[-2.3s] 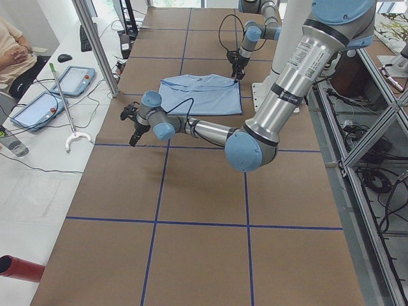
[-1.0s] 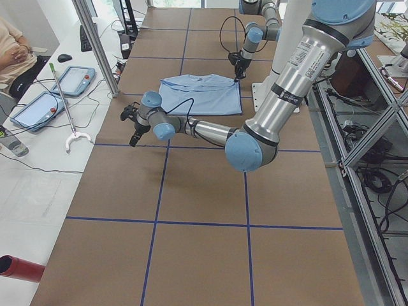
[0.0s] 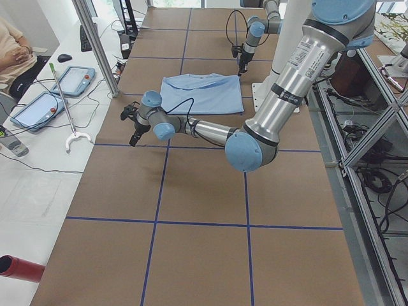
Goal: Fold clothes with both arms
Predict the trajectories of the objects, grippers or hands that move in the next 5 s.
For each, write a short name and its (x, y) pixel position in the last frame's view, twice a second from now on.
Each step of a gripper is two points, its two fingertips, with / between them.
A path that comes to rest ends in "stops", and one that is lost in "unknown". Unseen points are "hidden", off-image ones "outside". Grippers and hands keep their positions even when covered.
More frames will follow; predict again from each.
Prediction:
robot's left gripper: (133, 145)/(142, 134) (133, 145)/(142, 133) (134, 145)/(142, 133) (134, 145)/(142, 133) (134, 145)/(142, 133) (134, 145)/(142, 133) (134, 145)/(142, 133) (134, 145)/(143, 133) (135, 144)/(144, 133) (150, 138)/(156, 125) (195, 123)/(197, 109)
robot's right gripper: (238, 76)/(238, 76) (242, 77)/(242, 77) (233, 80)/(231, 74) (227, 83)/(224, 76) (229, 83)/(228, 80) (229, 83)/(228, 81) (228, 80)/(228, 80) (230, 74)/(230, 74) (230, 76)/(230, 73) (223, 73)/(223, 66) (222, 68)/(223, 65)

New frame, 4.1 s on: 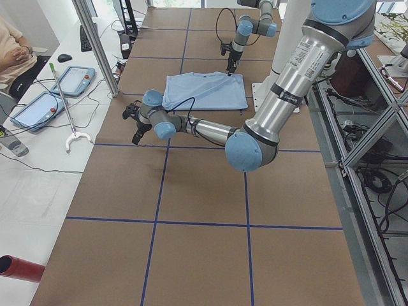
robot's left gripper: (136, 144)/(145, 132) (158, 136)/(163, 122) (204, 121)/(205, 106) (233, 114)/(231, 100) (244, 110)/(241, 100) (246, 109)/(243, 100) (245, 105)/(244, 102) stops
robot's right gripper: (229, 76)/(228, 71) (223, 72)/(223, 66) (221, 68)/(223, 65) (220, 67)/(222, 64) (220, 68)/(222, 65) (220, 68)/(222, 65) (220, 68)/(222, 65) (221, 70)/(225, 67) (227, 74)/(232, 70) (230, 78)/(235, 73) (231, 79)/(235, 75)

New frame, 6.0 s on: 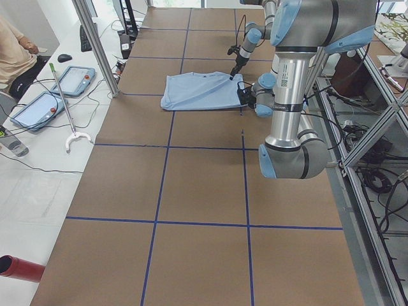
robot's left gripper: (246, 103)/(246, 103) (246, 103)/(246, 103) (246, 103)/(246, 103) (246, 97)/(246, 97) (251, 78)/(251, 78) (246, 71)/(246, 71) (225, 77)/(225, 77) (211, 85)/(211, 85) (197, 96)/(197, 96) (192, 102)/(192, 102) (188, 102)/(188, 102)
robot's right gripper: (230, 79)/(234, 75) (231, 79)/(233, 76) (231, 78)/(231, 78) (231, 77)/(231, 76) (232, 66)/(233, 66) (231, 60)/(232, 60) (213, 64)/(213, 63) (196, 70)/(196, 70) (188, 77)/(188, 77) (186, 79)/(187, 79) (183, 78)/(185, 77)

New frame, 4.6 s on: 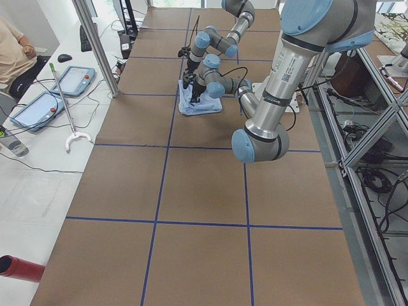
robot's left gripper: (191, 102)/(191, 102) (187, 103)/(187, 100) (184, 106)/(185, 93) (184, 106)/(185, 93) (184, 105)/(185, 93) (184, 105)/(185, 92) (183, 105)/(185, 92) (184, 106)/(185, 93) (189, 109)/(190, 97) (190, 107)/(190, 104) (184, 109)/(184, 109)
robot's right gripper: (186, 79)/(186, 79) (182, 78)/(186, 74) (187, 79)/(192, 72) (197, 87)/(198, 78) (198, 90)/(197, 80) (193, 90)/(193, 79) (179, 88)/(180, 78) (159, 78)/(161, 68) (153, 70)/(156, 61) stops

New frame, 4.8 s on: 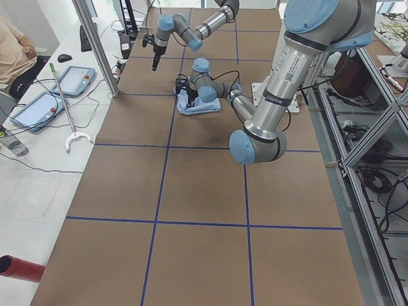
robot's left gripper: (188, 107)/(188, 107) (177, 113)/(177, 113) (170, 116)/(170, 113) (170, 117)/(171, 105) stops
robot's right gripper: (154, 70)/(157, 62) (154, 71)/(157, 62) (159, 75)/(162, 67) (177, 84)/(180, 75) (189, 89)/(190, 80) (193, 91)/(194, 85) (194, 90)/(194, 87) (191, 87)/(191, 87) (178, 79)/(178, 78) (170, 79)/(170, 79) (162, 78)/(163, 70)

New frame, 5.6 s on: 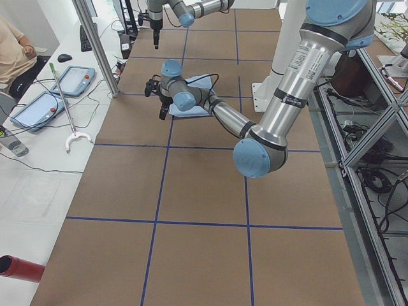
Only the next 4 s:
robot's left gripper: (163, 119)/(168, 106) (145, 137)/(156, 124) (136, 176)/(152, 161) (160, 216)/(173, 194) (195, 235)/(202, 210) (204, 237)/(209, 212) stops
robot's right gripper: (157, 50)/(157, 41) (170, 20)/(169, 13) (192, 4)/outside (209, 1)/outside (219, 2)/outside stops

